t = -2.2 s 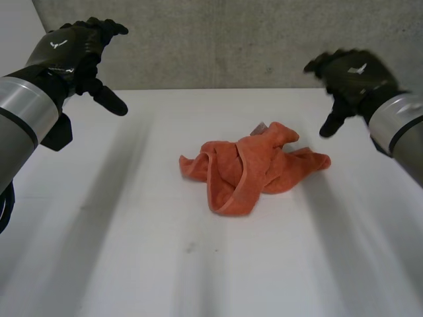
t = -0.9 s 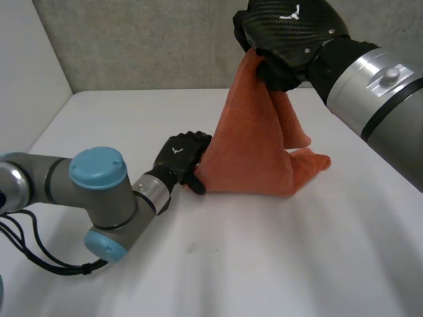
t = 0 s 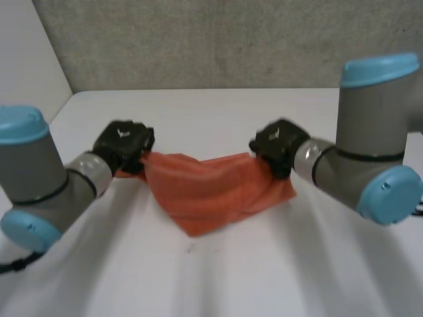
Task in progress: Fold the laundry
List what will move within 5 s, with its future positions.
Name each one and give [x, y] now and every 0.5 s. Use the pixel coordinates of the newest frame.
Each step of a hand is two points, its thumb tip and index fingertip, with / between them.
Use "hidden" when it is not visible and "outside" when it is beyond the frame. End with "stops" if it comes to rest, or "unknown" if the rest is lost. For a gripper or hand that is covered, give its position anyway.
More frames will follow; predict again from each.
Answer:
orange towel: [210, 188] [190, 69] [211, 102] [231, 135] [219, 164] [204, 197] [199, 56] [206, 98] [212, 168] [205, 168] [199, 169]
left robot hand: [140, 170]/[151, 149] [124, 79]/[132, 55] [132, 143]/[141, 110] [140, 208]/[151, 166] [131, 207]/[139, 181] [115, 200]/[121, 189] [85, 39]/[92, 31] [83, 83]/[88, 72] [86, 160]/[90, 144] [83, 161]/[87, 145] [80, 161]/[84, 146]
right robot hand: [271, 168]/[254, 151] [288, 61]/[276, 32] [270, 67]/[259, 42] [251, 74]/[241, 52] [265, 135]/[253, 117] [284, 211]/[268, 197] [314, 36]/[302, 33] [314, 104]/[296, 80] [308, 208]/[285, 163] [311, 210]/[295, 178] [314, 211]/[304, 193]

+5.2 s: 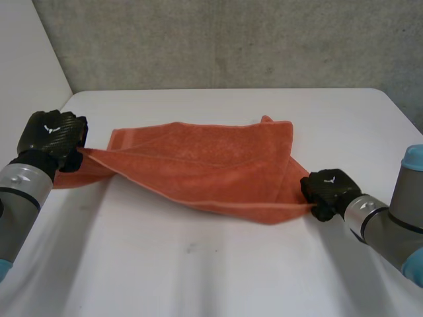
orange towel: [197, 169] [214, 162] [219, 97] [215, 39] [218, 154] [222, 198] [223, 178] [220, 181] [217, 184] [217, 184] [278, 189]
left robot hand: [79, 162]/[83, 146] [69, 142]/[71, 128] outside outside [100, 167]/[108, 148] [87, 192]/[104, 172] [113, 151]/[124, 132] [123, 172]/[134, 134] [133, 193]/[145, 136] stops
right robot hand: [315, 212]/[307, 199] [377, 160]/[370, 148] outside outside [348, 171]/[336, 155] [377, 198]/[355, 179] [337, 152]/[329, 135] [347, 179]/[338, 157] [358, 206]/[348, 180] [356, 205]/[351, 193] outside

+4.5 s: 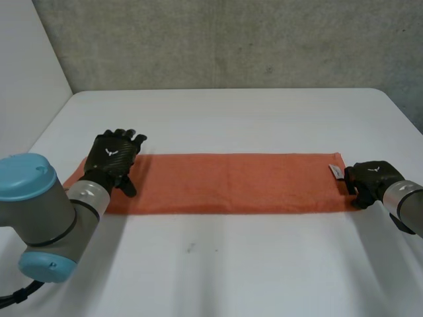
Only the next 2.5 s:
orange towel: [217, 184] [278, 189] [242, 188] [226, 190] [222, 190] [219, 190]
left robot hand: [133, 195]/[145, 137] [132, 195]/[143, 137] [129, 191]/[140, 134] [136, 190]/[148, 131] [145, 190]/[158, 130] [155, 191]/[167, 130]
right robot hand: [356, 205]/[351, 193] outside [206, 162]/[182, 135] [238, 181]/[214, 134] [244, 182]/[221, 139] [241, 178]/[221, 147]

